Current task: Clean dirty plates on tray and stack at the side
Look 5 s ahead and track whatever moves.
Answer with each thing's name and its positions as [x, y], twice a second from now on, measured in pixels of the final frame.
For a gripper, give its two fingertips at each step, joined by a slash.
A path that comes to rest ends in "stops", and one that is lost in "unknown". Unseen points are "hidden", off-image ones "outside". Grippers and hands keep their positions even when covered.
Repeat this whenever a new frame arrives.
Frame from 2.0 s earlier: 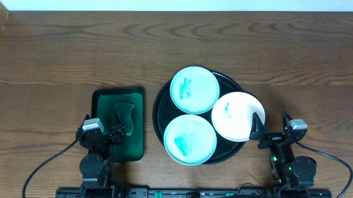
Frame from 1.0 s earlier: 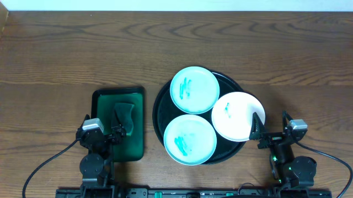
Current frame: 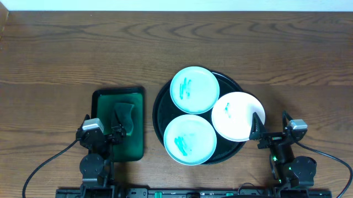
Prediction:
robot's left gripper: [89, 115]/[114, 110] [89, 115]/[114, 110] [96, 113]/[120, 111] [100, 100]/[124, 100] [126, 102]/[146, 99] [130, 115]/[149, 110] [130, 119]/[149, 113] [130, 117]/[149, 112] [130, 117]/[149, 112] [128, 116]/[148, 111] [124, 116]/[144, 111]
robot's right gripper: [255, 113]/[281, 112] [255, 113]/[281, 112] [255, 113]/[281, 112] [255, 113]/[281, 112] [255, 113]/[281, 112] [255, 113]/[281, 112] [251, 115]/[278, 112] [245, 114]/[272, 107] [247, 99]/[274, 98] [243, 105]/[268, 108] [243, 98]/[268, 100]

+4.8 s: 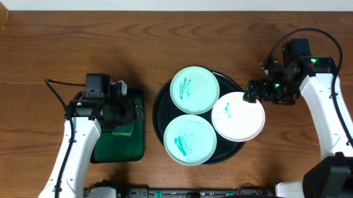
robot's left gripper: [125, 116]/[145, 111] [124, 116]/[144, 111] [124, 116]/[144, 111] [124, 116]/[144, 111] [124, 116]/[144, 111] [124, 116]/[144, 111] [124, 116]/[144, 111] [118, 119]/[127, 117] [108, 124]/[131, 117] [114, 120]/[131, 116] [119, 119]/[129, 117]
robot's right gripper: [244, 98]/[270, 100] [235, 99]/[257, 98] [200, 92]/[221, 88] [208, 85]/[225, 85] [208, 89]/[220, 89] [208, 90]/[213, 90] [213, 92]/[213, 92] stops

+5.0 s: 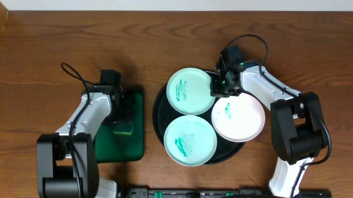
green sponge: [124, 119] [125, 118] [118, 112] [105, 83] [103, 82] [103, 82] [104, 89] [116, 105] [139, 104] [168, 94] [194, 93]
robot's left gripper: [119, 119]/[129, 117] [123, 118]/[125, 118] [115, 111]/[116, 110] [104, 86]/[105, 86] [101, 86]/[102, 86] [100, 85]/[101, 85] [100, 86]/[101, 86] [117, 108]/[118, 108] [132, 103]/[133, 103] [173, 87]/[174, 87] [197, 93]/[198, 92]

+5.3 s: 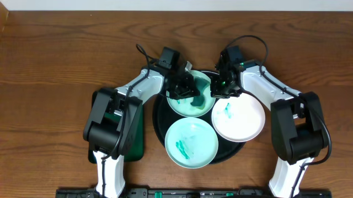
mint green plate: [192, 142] [194, 146] [191, 146] [191, 146] [190, 145] [190, 145] [191, 146] [192, 146] [191, 146] [196, 146] [201, 146]
green sponge: [199, 93] [183, 97] [177, 96] [200, 99] [201, 96] [189, 89] [191, 93] [193, 98] [193, 90] [182, 90] [177, 94]
robot's left gripper: [198, 94]/[199, 94] [180, 98]/[181, 98] [170, 96]/[171, 96] [204, 101]/[205, 101] [200, 97]/[201, 97] [181, 85]/[183, 85] [168, 91]/[169, 91] [196, 98]/[197, 98] [204, 93]/[205, 93] [174, 89]/[176, 89] [174, 96]/[175, 96]

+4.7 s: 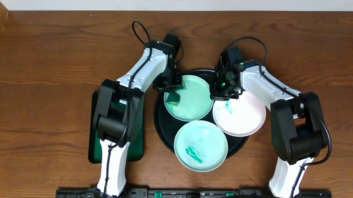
mint green plate: [189, 98] [189, 99] [190, 100] [190, 100] [190, 100] [189, 100] [187, 101] [186, 102] [185, 103] [182, 102] [180, 94]
mint green plate: [201, 146] [202, 147] [203, 147] [203, 147] [203, 147] [206, 147] [210, 147] [211, 147] [212, 147] stops
white plate: [239, 112] [240, 113] [240, 113] [240, 113] [240, 113] [240, 110] [240, 106] [239, 106] [239, 105] stops
green sponge: [174, 91] [179, 96] [181, 97] [168, 89] [142, 93] [127, 110] [128, 118] stops
robot's left gripper: [171, 92]/[172, 91] [182, 99]/[184, 99] [181, 98]/[182, 98] [169, 80]/[171, 80] [134, 88]/[136, 88] [124, 116]/[126, 115] [126, 118]/[127, 118] [128, 119]/[129, 118] stops
robot's right gripper: [213, 98]/[213, 98] [213, 99]/[213, 99] [213, 99]/[213, 99] [213, 99]/[213, 99] [213, 99]/[213, 99] [212, 97]/[212, 97] [207, 92]/[207, 92] [195, 86]/[212, 84] [197, 91]/[208, 92] [200, 95]/[200, 95] [201, 94]/[201, 94]

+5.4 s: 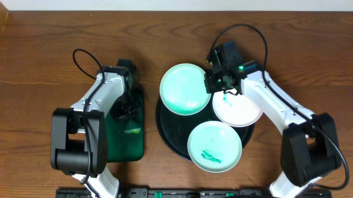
mint green plate: [185, 89] [195, 90] [200, 87] [201, 80] [203, 78] [203, 77] [200, 79] [195, 87] [252, 77] [303, 72] [315, 80]
robot's right gripper: [209, 83]/[209, 83] [223, 79]/[223, 79] [217, 79]/[217, 79] [220, 71]/[220, 71] [212, 68]/[212, 68] [210, 69]/[210, 69] [209, 69]/[209, 69] [208, 82]/[208, 82] [280, 64]/[280, 64] [331, 88]/[331, 88] [329, 100]/[329, 100]

